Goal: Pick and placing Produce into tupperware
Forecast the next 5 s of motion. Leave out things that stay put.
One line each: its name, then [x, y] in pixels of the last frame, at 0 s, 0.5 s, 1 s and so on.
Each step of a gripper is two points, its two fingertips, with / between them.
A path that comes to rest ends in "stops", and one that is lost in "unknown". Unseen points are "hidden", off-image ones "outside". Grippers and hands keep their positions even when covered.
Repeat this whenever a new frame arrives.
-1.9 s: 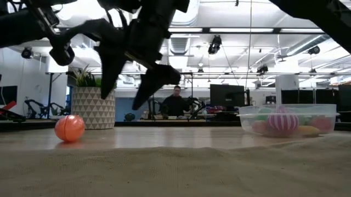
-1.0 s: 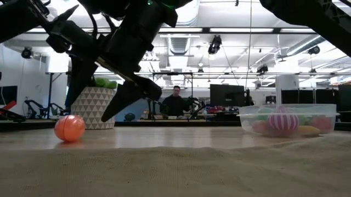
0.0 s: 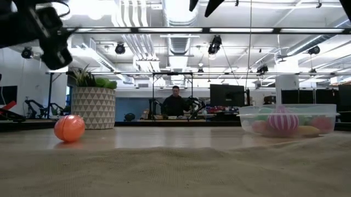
orange toy carrot: [70, 128] [70, 128] [70, 128] [70, 128] [72, 128] [83, 128] [93, 125] [99, 119] [141, 97] [184, 75] [226, 53]
robot's left gripper: [82, 29]/[71, 5] outside [74, 55]/[55, 37] [94, 86]/[69, 86] [106, 93]/[81, 96] [103, 108]/[77, 113] [106, 111]/[89, 115] [107, 104]/[97, 105] [141, 65]/[136, 66] [171, 52]/[169, 52] [209, 45]/[208, 44]
robot's right gripper: [190, 15]/[203, 19] [201, 22]/[213, 25] [206, 21]/[219, 24] [211, 18]/[223, 22] [220, 22]/[232, 25] [226, 28]/[238, 30] [226, 30]/[239, 32] [226, 29]/[238, 31] [220, 22]/[234, 33] outside/[260, 14] [268, 10]/[283, 24]

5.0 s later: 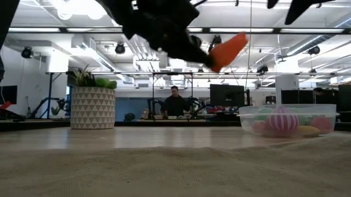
orange toy carrot: [226, 53] [258, 62] [278, 79] [286, 101] [287, 104] [287, 107] stops
robot's left gripper: [209, 45]/[208, 44] [238, 47]/[238, 45] [254, 59]/[254, 57] [250, 61]/[255, 54] [229, 52]/[233, 42] [177, 19]/[178, 3] outside outside outside outside [70, 2]/outside
robot's right gripper: [268, 10]/[283, 24] [294, 21]/[311, 33] [296, 21]/[312, 33] [294, 21]/[310, 33] [292, 23]/[308, 34] [290, 7]/[305, 21] outside outside outside outside outside/[257, 2]

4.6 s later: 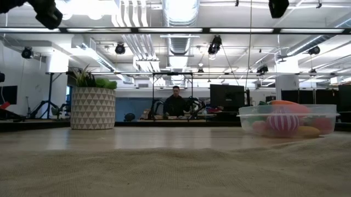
robot's left gripper: outside [72, 9]/outside [75, 21]/outside [78, 32]/[61, 5] [84, 48]/[69, 23] [84, 49]/[69, 24] [84, 50]/[69, 25] [84, 46]/[68, 20] stops
robot's right gripper: outside outside/[261, 4] outside/[279, 10] [287, 4]/[276, 22] [281, 22]/[272, 37] stops

